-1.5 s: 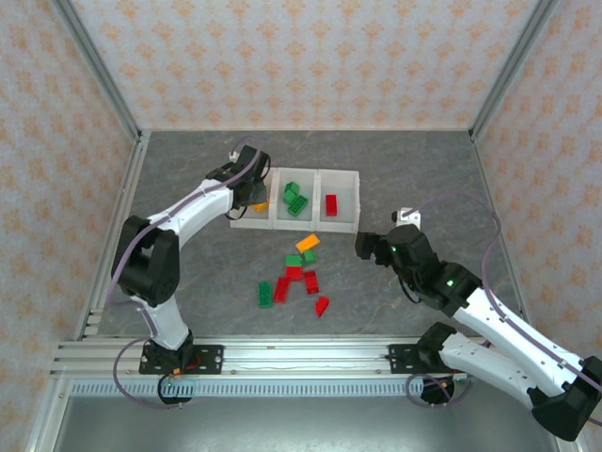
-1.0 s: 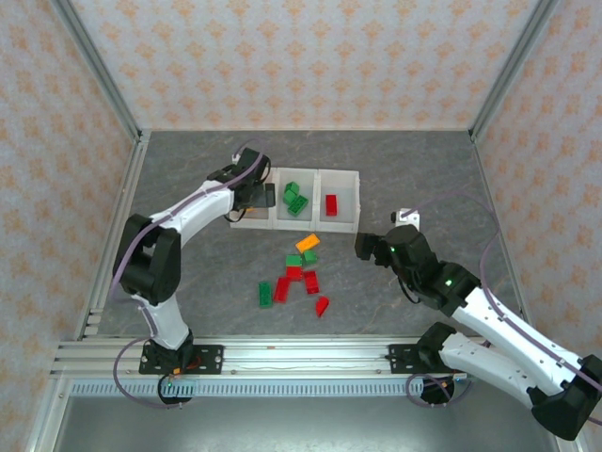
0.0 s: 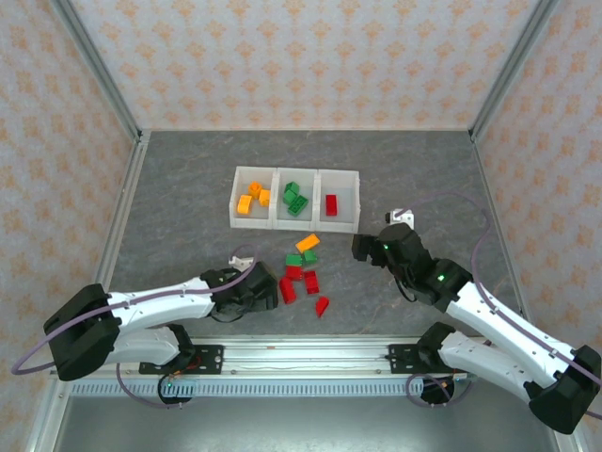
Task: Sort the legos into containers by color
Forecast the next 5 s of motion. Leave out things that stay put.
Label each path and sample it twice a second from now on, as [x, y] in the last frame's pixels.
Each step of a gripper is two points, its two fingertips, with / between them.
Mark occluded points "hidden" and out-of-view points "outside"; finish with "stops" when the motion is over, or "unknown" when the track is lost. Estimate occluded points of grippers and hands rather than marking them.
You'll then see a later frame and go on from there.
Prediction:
robot's left gripper: [240, 298]/[269, 296] [242, 298]/[266, 296] [253, 286]/[261, 285] [278, 221]/[286, 220] [293, 199]/[301, 199] [281, 199]/[305, 200] [270, 228]/[304, 228] [277, 266]/[308, 267] [273, 283]/[300, 284] [273, 293]/[291, 293] [275, 291]/[282, 290]

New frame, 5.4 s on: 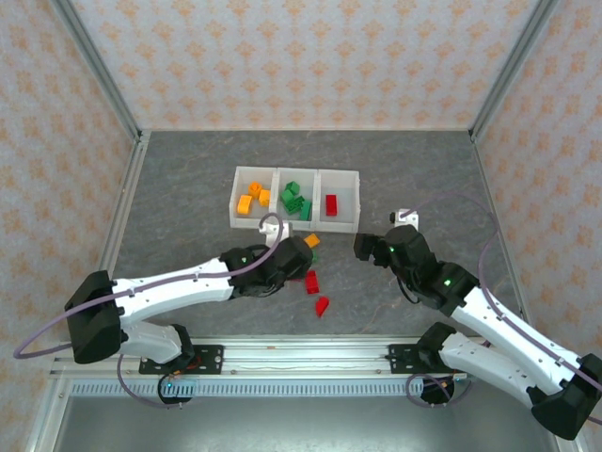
robot's left gripper: [291, 257]/[299, 256] [326, 190]/[333, 189] [335, 197]/[345, 198] [319, 195]/[344, 196] [291, 232]/[325, 235] [281, 263]/[309, 266] [274, 270]/[295, 271] [274, 272]/[286, 272] [270, 243]/[283, 242] [297, 193]/[311, 192] [327, 185]/[339, 186]
robot's right gripper: [363, 235]/[398, 238] [370, 230]/[405, 234] stops

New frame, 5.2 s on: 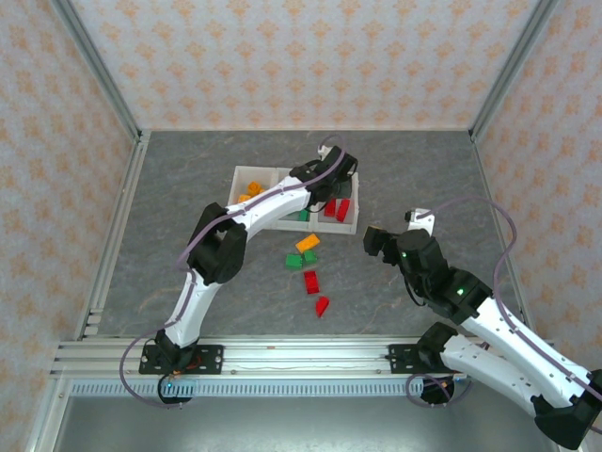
robot's left gripper: [329, 183]/[343, 183] [317, 182]/[345, 179] [283, 216]/[315, 216] [279, 244]/[305, 245] [279, 254]/[302, 256] [278, 261]/[297, 262] [281, 262]/[294, 263] [289, 215]/[302, 215] [295, 190]/[307, 190] [289, 182]/[307, 181] [270, 196]/[303, 194]

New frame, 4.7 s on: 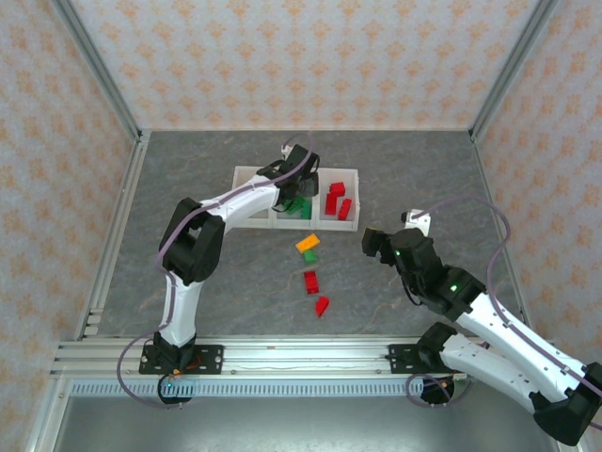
robot's left gripper: [289, 182]/[309, 182] [276, 223]/[309, 223] [288, 256]/[314, 257] [303, 249]/[322, 249] [303, 251]/[320, 251] [304, 253]/[315, 253] [301, 257]/[310, 256] [294, 251]/[301, 250] [280, 210]/[286, 209] [289, 182]/[297, 181] [273, 190]/[300, 187]

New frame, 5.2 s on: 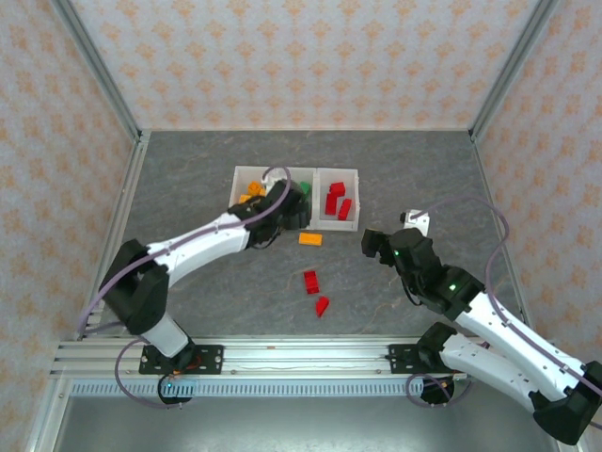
long red lego brick: [311, 282] [311, 282] [311, 282] hidden hidden hidden hidden hidden hidden [344, 193] [344, 193]
robot's left gripper: [271, 211]/[301, 209] [293, 258]/[327, 260] [301, 271]/[334, 275] [301, 276]/[328, 278] [305, 279]/[321, 281] [305, 272]/[314, 272] [314, 213]/[323, 213] [322, 189]/[331, 189] [331, 181]/[339, 181] [322, 170]/[353, 171] [307, 177]/[341, 182]

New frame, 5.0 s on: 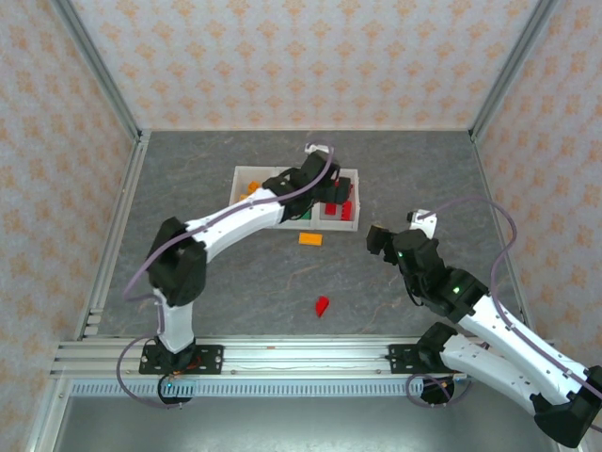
red wedge lego piece: [322, 306] [322, 306] [322, 306] hidden hidden hidden hidden hidden [339, 203] stops
robot's left gripper: [307, 177]/[340, 183] [314, 248]/[344, 265] [316, 282]/[340, 297] [316, 298]/[334, 310] [317, 303]/[325, 308] [297, 271]/[304, 272] [309, 191]/[316, 191] [332, 174]/[339, 175] [319, 173]/[347, 178] [288, 186]/[322, 189] [292, 231]/[326, 233]

